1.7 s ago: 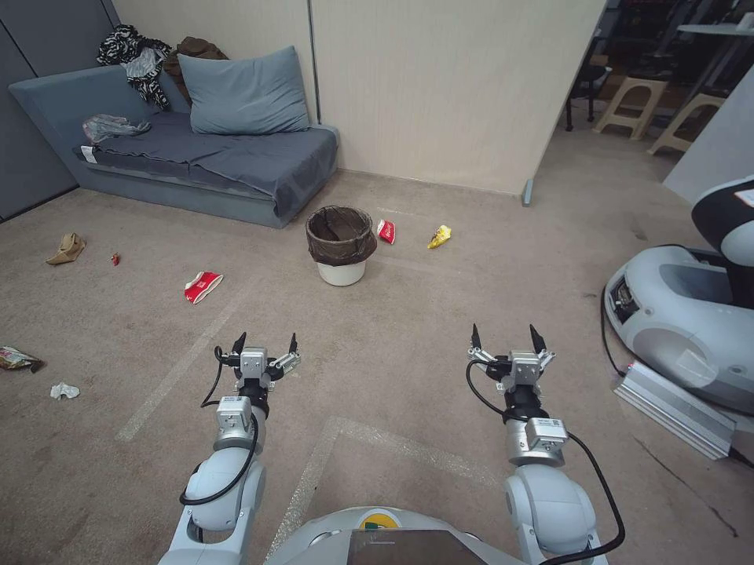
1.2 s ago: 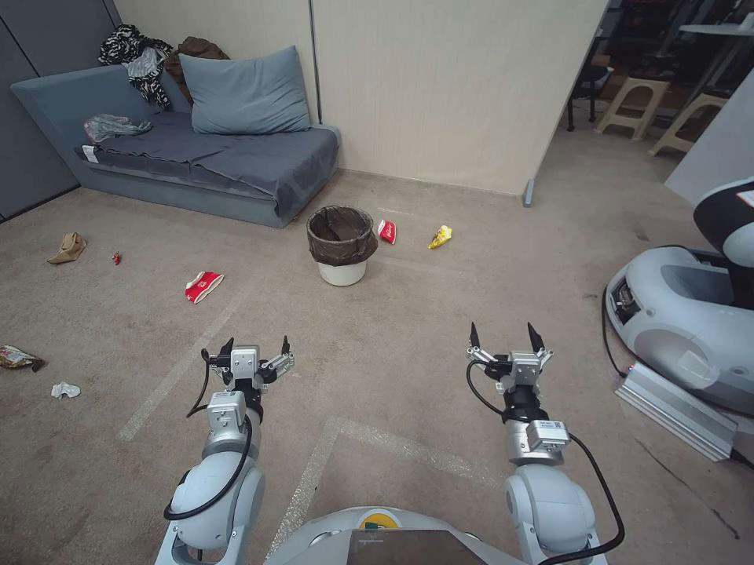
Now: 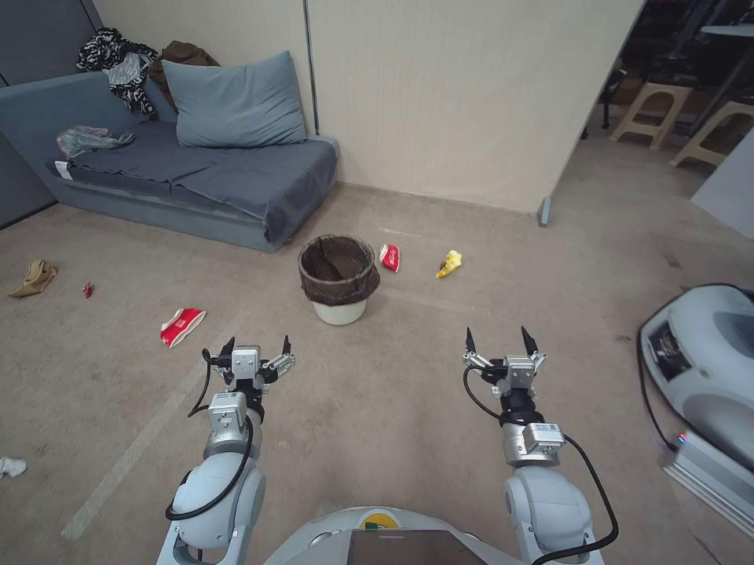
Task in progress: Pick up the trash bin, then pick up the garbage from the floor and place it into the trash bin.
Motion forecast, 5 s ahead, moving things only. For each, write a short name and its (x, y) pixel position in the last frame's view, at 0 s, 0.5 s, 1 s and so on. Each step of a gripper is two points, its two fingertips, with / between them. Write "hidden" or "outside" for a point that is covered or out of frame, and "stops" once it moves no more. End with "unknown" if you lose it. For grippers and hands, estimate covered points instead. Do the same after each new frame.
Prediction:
white trash bin with dark liner: (338, 278) (334, 324) (332, 367) (331, 371) (331, 371) (331, 371) (332, 372) (333, 373) (333, 373) (329, 358) (327, 356)
yellow snack wrapper: (450, 264) (460, 299) (471, 329) stops
small crushed red paper cup: (390, 258) (393, 291) (396, 319) stops
large flattened red paper cup: (181, 326) (151, 381) (123, 431) stops
robot's left gripper: (237, 337)/(289, 335) (238, 338)/(289, 335) (237, 337)/(289, 335) (245, 358)/(294, 352) (268, 361)/(310, 351) (270, 375)/(309, 364) (283, 376)/(304, 370) (293, 377)/(295, 376) (291, 376)/(292, 376) (279, 349)/(279, 349) (275, 343)/(275, 343)
robot's right gripper: (521, 328)/(469, 328) (522, 328)/(470, 328) (522, 326)/(469, 327) (520, 323)/(467, 325) (512, 324)/(460, 327) stops

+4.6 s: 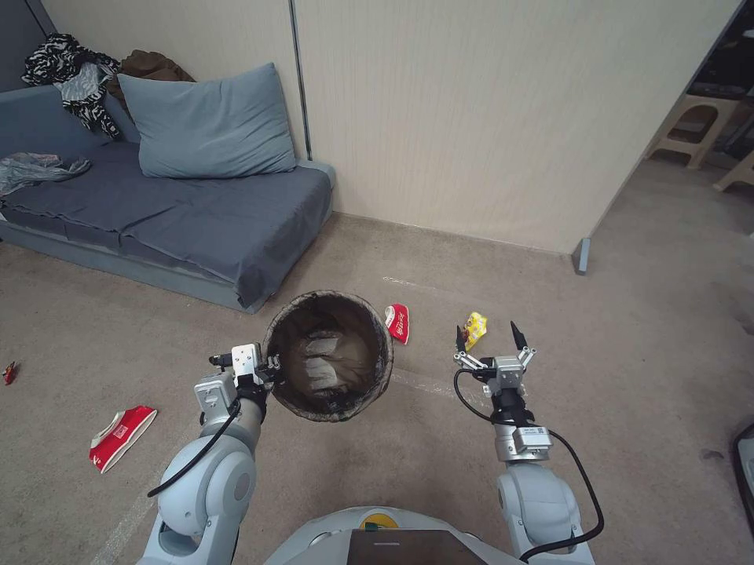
white trash bin with dark liner: (328, 355) (326, 357) (326, 354) (326, 353) (328, 355) (329, 357) (330, 358) (330, 358) (329, 359) (329, 361) (345, 372)
yellow snack wrapper: (472, 331) (472, 331) (479, 355) (480, 361) (481, 363) (481, 363) (481, 362) (482, 361) (478, 357) (475, 317) (377, 288)
small crushed red paper cup: (397, 323) (397, 323) (399, 347) (399, 352) (399, 353) (399, 353) (399, 353) (399, 353) (399, 353) (399, 353) hidden
large flattened red paper cup: (121, 437) (121, 437) (98, 479) (90, 492) stops
robot's left gripper: (279, 346)/(279, 346) (275, 343)/(276, 343) (275, 342)/(275, 341) (275, 340)/(275, 340) (276, 340)/(276, 340) (279, 343)/(279, 343) (279, 345)/(279, 345) (278, 344)/(278, 344) (277, 344)/(277, 344) (277, 346)/(277, 345) (295, 355)/(295, 355)
robot's right gripper: (510, 322)/(459, 326) (511, 323)/(460, 327) (508, 325)/(458, 329) (511, 324)/(460, 327) (513, 347)/(470, 341) (494, 359)/(458, 354) (487, 363)/(454, 358) (480, 374)/(464, 371) (474, 375)/(474, 375) (478, 360)/(478, 360) (398, 303)/(398, 303)

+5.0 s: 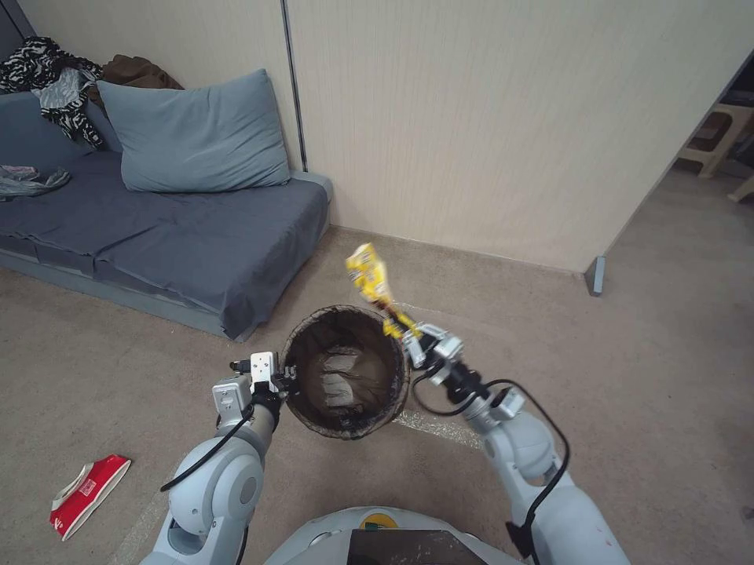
white trash bin with dark liner: (345, 372) (353, 375) (347, 378) (343, 375) (343, 371) (331, 362) (322, 358) (316, 355) stops
yellow snack wrapper: (377, 288) (315, 340) (321, 350) (330, 359) (336, 376) (328, 369) (319, 365) (313, 362) (309, 365) stops
robot's left gripper: (295, 355)/(295, 355) (304, 356)/(304, 356) (299, 352)/(301, 352) (296, 349)/(297, 349) (296, 349)/(296, 349) (282, 348)/(282, 348) (268, 345)/(268, 345) (266, 344)/(267, 344) (263, 346)/(264, 346) stops
robot's right gripper: (398, 303)/(398, 303) (321, 361)/(321, 362) (328, 372)/(328, 372) (341, 359)/(323, 380) (353, 349)/(320, 387) (476, 287)/(423, 299) (505, 320)/(453, 323) (456, 315)/(417, 319) (407, 331)/(375, 338) (405, 337)/(375, 347) (403, 336)/(382, 342)

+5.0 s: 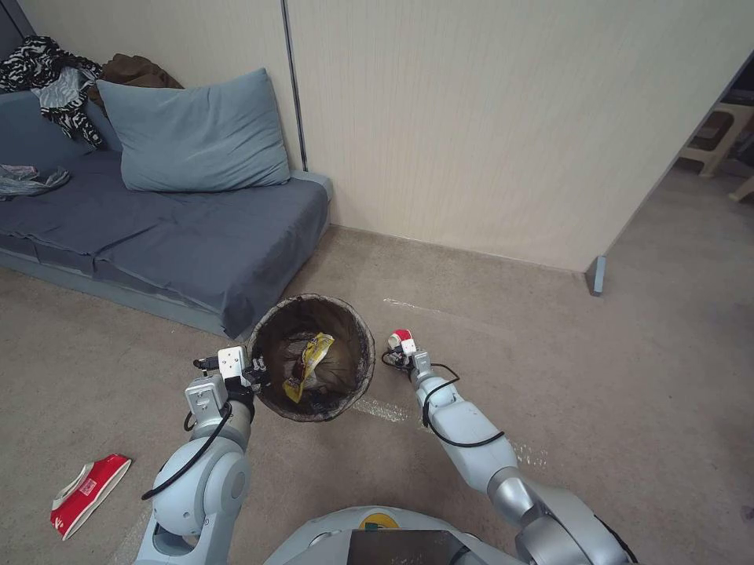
white trash bin with dark liner: (312, 358) (313, 358) (317, 359) (322, 363) (325, 364) (329, 364) (324, 364) (320, 363) stops
yellow snack wrapper: (306, 366) (309, 365) (312, 368) (318, 373) (320, 376) (322, 378) (316, 376) (312, 374) stops
small crushed red paper cup: (402, 350) (396, 345) (399, 323) (359, 267) (334, 290) (313, 334) (323, 357) (329, 374) stops
large flattened red paper cup: (88, 494) (88, 494) (88, 494) (88, 494) (88, 494) (88, 494) (88, 494) (88, 494) (88, 494) (110, 473) (168, 419)
robot's left gripper: (261, 347)/(261, 347) (261, 347)/(261, 347) (262, 346)/(263, 346) (269, 350)/(270, 350) (280, 354)/(280, 354) (279, 353)/(279, 353) (277, 353)/(277, 353) (270, 352)/(270, 352) stops
robot's right gripper: (403, 336)/(382, 342) (399, 342)/(392, 344) (398, 342)/(394, 344) (394, 266)/(389, 267) (319, 323)/(314, 327) (323, 342)/(311, 352) (336, 327)/(304, 356) (429, 287)/(379, 311) (462, 324)/(415, 332) (460, 321)/(414, 328) (459, 319)/(413, 326)

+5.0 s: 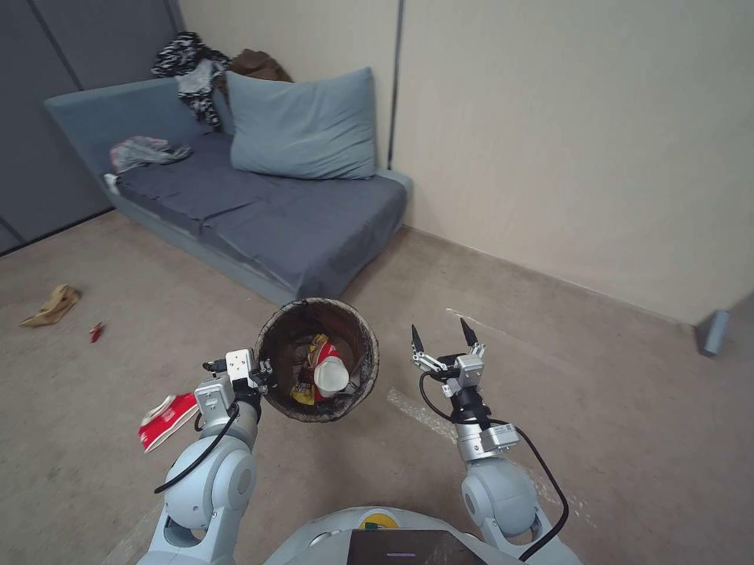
large flattened red paper cup: (168, 419) (234, 378) hidden hidden (393, 338) (408, 340) (410, 351) (415, 395) (418, 409) stops
robot's right gripper: (459, 319)/(413, 326) (459, 316)/(414, 323) (458, 315)/(413, 322) (457, 315)/(411, 322) (457, 315)/(411, 322) (467, 311)/(422, 317) (475, 310)/(429, 314) (474, 310)/(428, 315) (454, 317)/(414, 337) (442, 374)/(427, 413) (443, 379)/(431, 415)

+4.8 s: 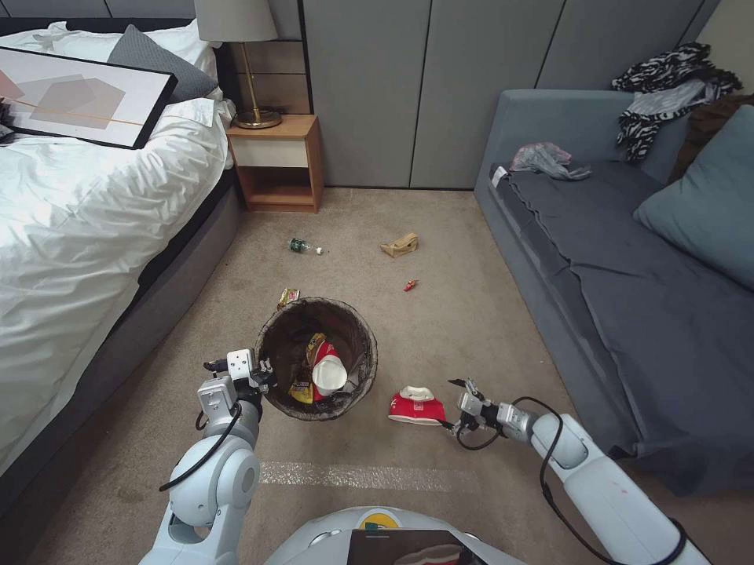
small crushed red paper cup: (328, 368) (329, 370) (326, 368) (326, 367) (327, 366) (326, 368) (329, 372) (335, 377) stops
large flattened red paper cup: (417, 407) (417, 407) (416, 406) (418, 405) (420, 400) (417, 332) (393, 311) (356, 331) (334, 353) (329, 374) (314, 382)
robot's left gripper: (267, 348)/(267, 348) (268, 350)/(268, 350) (266, 350)/(267, 350) (266, 349)/(266, 349) (267, 348)/(267, 348) (265, 348)/(265, 348) (272, 352)/(272, 352) (279, 356)/(279, 356) stops
robot's right gripper: (449, 381)/(436, 418) (429, 374)/(416, 409) (419, 386)/(409, 413) (422, 391)/(418, 399) (425, 390)/(425, 391) (428, 332)/(427, 332) (408, 256)/(407, 257) (362, 288)/(361, 289) (342, 334)/(341, 335) (347, 336)/(333, 361) (365, 301)/(333, 347)

